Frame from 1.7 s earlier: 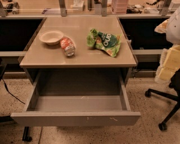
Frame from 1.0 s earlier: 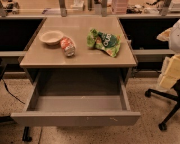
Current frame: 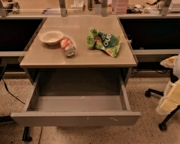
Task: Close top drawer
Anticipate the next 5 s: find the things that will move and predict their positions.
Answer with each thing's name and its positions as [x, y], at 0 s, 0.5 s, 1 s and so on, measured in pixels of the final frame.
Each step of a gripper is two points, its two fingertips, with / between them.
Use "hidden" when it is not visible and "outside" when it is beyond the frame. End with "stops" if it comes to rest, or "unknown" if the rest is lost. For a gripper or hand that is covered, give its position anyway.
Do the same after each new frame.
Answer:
robot gripper with yellow padded fingers: [157, 112]/[161, 63] [150, 124]/[157, 78] [143, 135]/[153, 92] [137, 142]/[149, 105] [133, 139]/[142, 114] [131, 134]/[136, 123] [125, 132]/[127, 128] [113, 131]/[114, 129] [103, 123]/[104, 121] [95, 112]/[96, 109] [93, 102]/[94, 99]

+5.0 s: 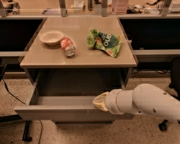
gray top drawer: [78, 94] [78, 94] [78, 94] [78, 94] [78, 94] [78, 94] [78, 91] [78, 90] [78, 88] [79, 86] [79, 84]
robot gripper with yellow padded fingers: [93, 102]/[94, 99] [97, 102]/[98, 99] [103, 107]/[104, 104] [100, 117]/[102, 114] [96, 120]/[98, 117] [93, 117]/[95, 115] [93, 113]/[94, 111] [92, 109]/[93, 107] [89, 103]/[90, 102] [86, 99]/[87, 98] [85, 96]/[86, 94]

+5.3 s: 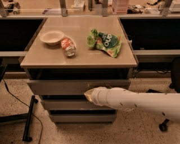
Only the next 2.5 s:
robot gripper with yellow padded fingers: [84, 94]/[85, 92] [79, 90]/[81, 89] [82, 91]/[83, 89] [91, 94]/[93, 92] [97, 99]/[102, 93] [95, 102]/[104, 93]

